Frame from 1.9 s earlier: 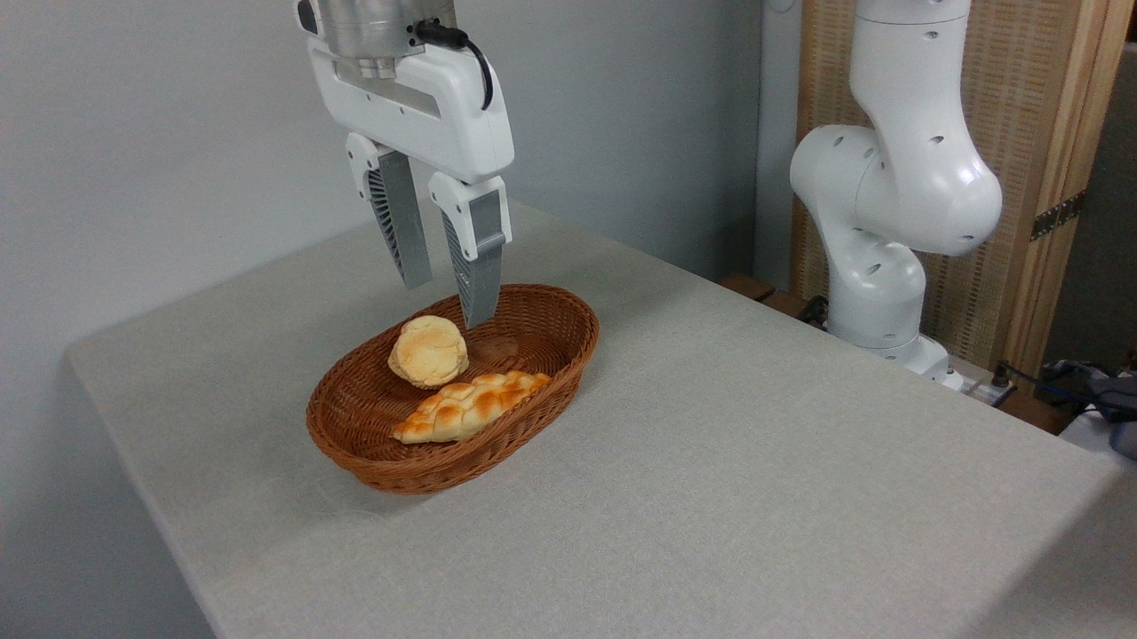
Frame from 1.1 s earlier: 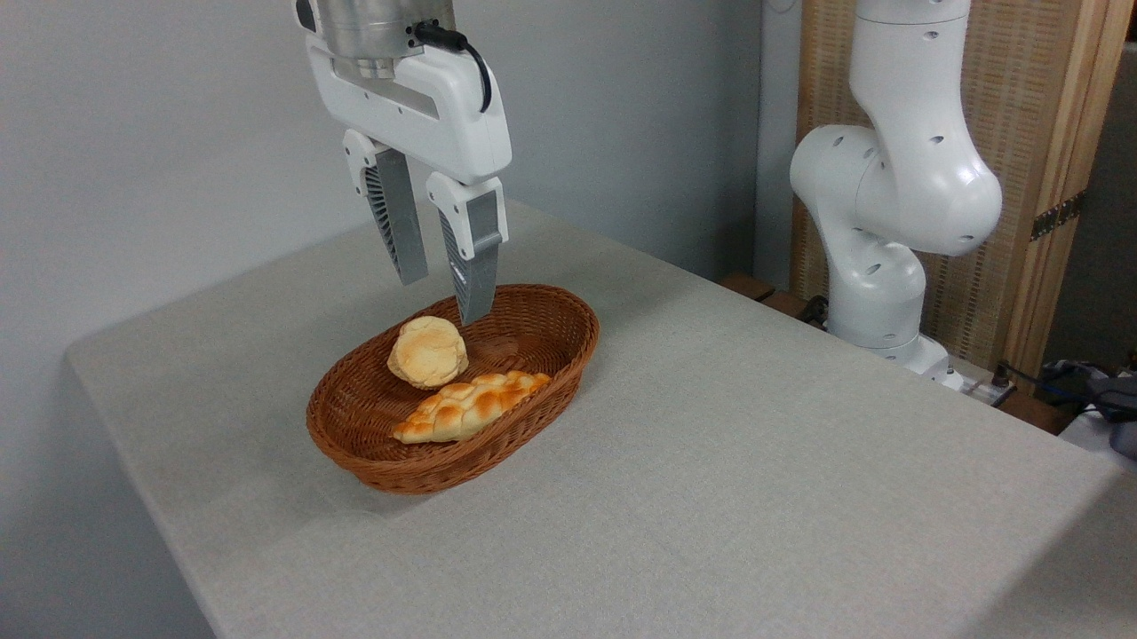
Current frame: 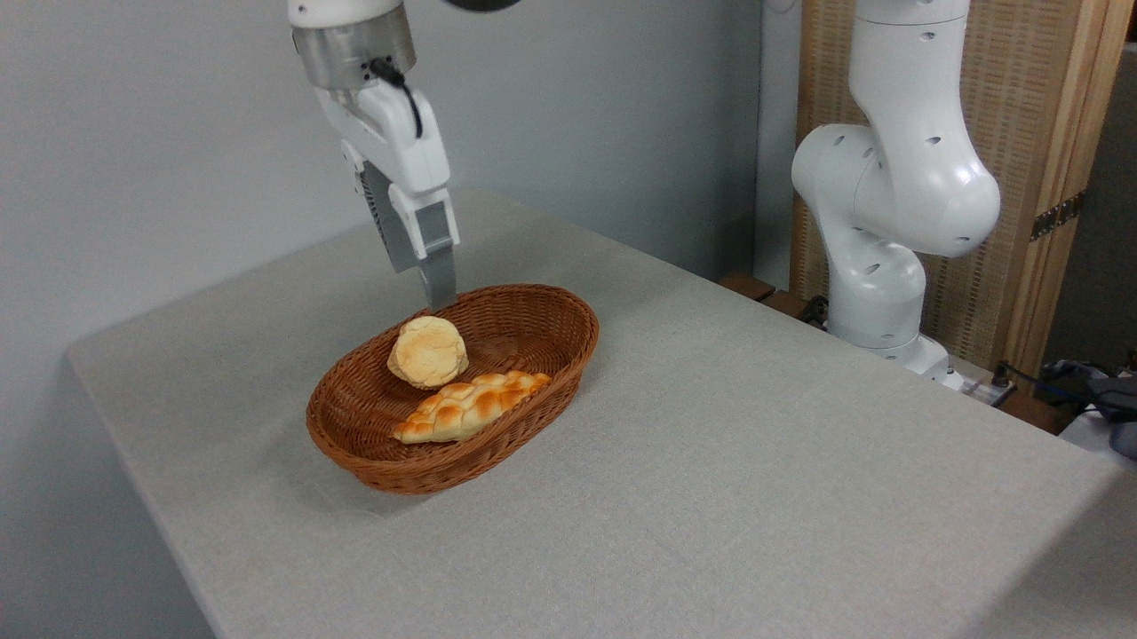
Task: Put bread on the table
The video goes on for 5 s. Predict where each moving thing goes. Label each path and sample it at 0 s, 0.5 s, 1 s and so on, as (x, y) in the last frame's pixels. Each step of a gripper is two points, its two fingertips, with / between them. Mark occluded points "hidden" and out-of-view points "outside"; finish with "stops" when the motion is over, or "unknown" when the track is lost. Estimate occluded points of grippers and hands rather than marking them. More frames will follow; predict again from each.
robot gripper: (441, 309)/(403, 272) (438, 337)/(434, 298) (435, 365)/(465, 323) (430, 384)/(482, 343) (422, 389)/(478, 351) (414, 394)/(475, 360) (409, 396)/(471, 364) (409, 391)/(469, 359) (409, 389)/(467, 357) (410, 379)/(453, 356) (422, 361)/(452, 340)

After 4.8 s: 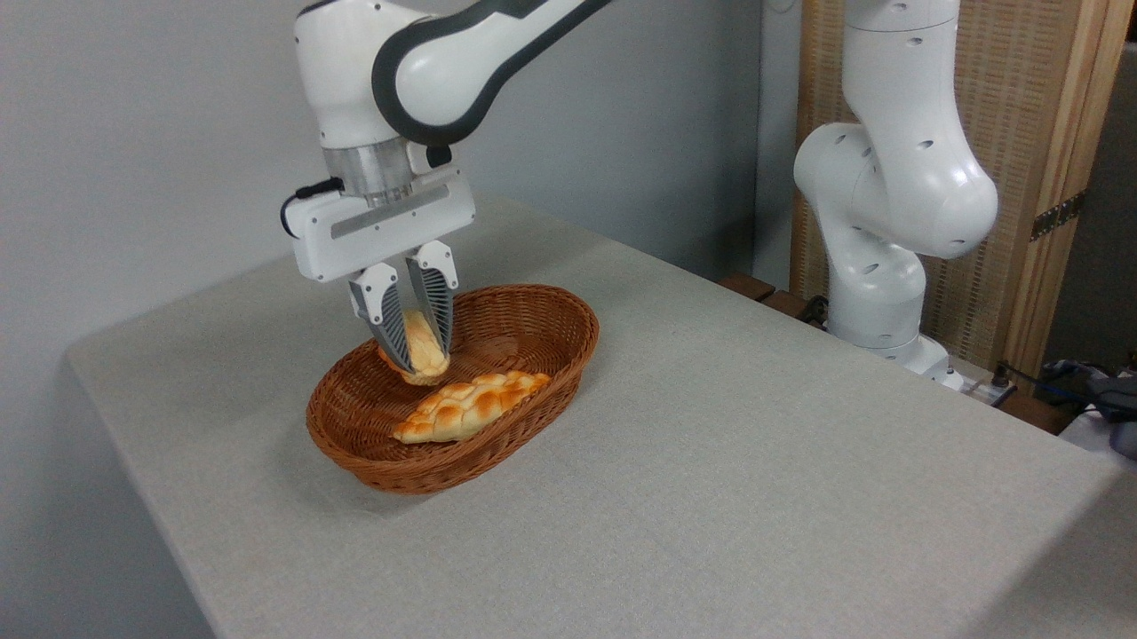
round pale bread roll: (414, 348) (435, 317) (455, 286) (468, 274) (475, 276) (482, 277) (473, 365) (457, 506) (464, 528) (470, 550) (474, 563)
robot gripper: (410, 373)/(444, 355) (441, 343)/(463, 318) (471, 314)/(481, 281) (495, 305)/(490, 268) (516, 311)/(492, 271) (531, 316)/(495, 272) (535, 322)/(492, 266) (524, 321)/(475, 259) (494, 312)/(444, 258) (464, 302)/(414, 258) (456, 305)/(401, 266)

